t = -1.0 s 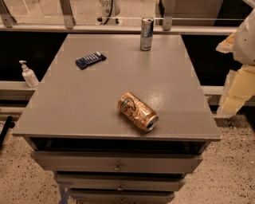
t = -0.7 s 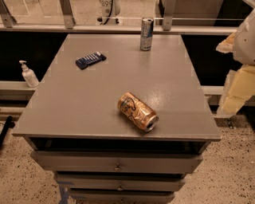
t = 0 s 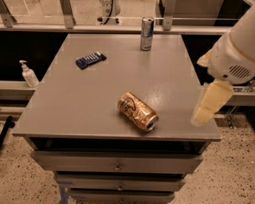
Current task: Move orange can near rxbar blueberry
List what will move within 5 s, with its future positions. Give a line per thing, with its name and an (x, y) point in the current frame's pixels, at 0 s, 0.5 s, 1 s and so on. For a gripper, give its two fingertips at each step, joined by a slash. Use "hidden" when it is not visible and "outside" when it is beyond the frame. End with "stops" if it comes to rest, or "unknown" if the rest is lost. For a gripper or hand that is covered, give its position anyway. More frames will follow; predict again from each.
orange can: (138, 112) (138, 112) (138, 112) (136, 114) (129, 108) (126, 100) (126, 99) (125, 91) (122, 71) (114, 58) (111, 57)
robot gripper with yellow fingers: (197, 123)/(199, 63) (161, 139)/(169, 81) (136, 148)/(149, 92) (128, 138)/(140, 102) (126, 124)/(134, 102) (125, 115)/(131, 95) (125, 114)/(131, 94) (124, 105)/(130, 86) (121, 83)/(127, 67) (115, 70)/(119, 55) (111, 68)/(115, 54)

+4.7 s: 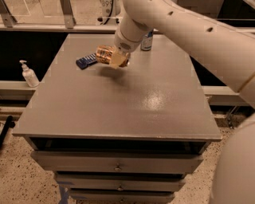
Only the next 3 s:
orange can: (113, 56) (109, 58) (109, 60) stops
robot gripper with yellow fingers: (113, 67)/(118, 53) (110, 69)/(114, 55) (109, 70)/(113, 56) (109, 71)/(113, 57) (109, 71)/(113, 57) (109, 73)/(115, 54) (111, 79)/(119, 49)

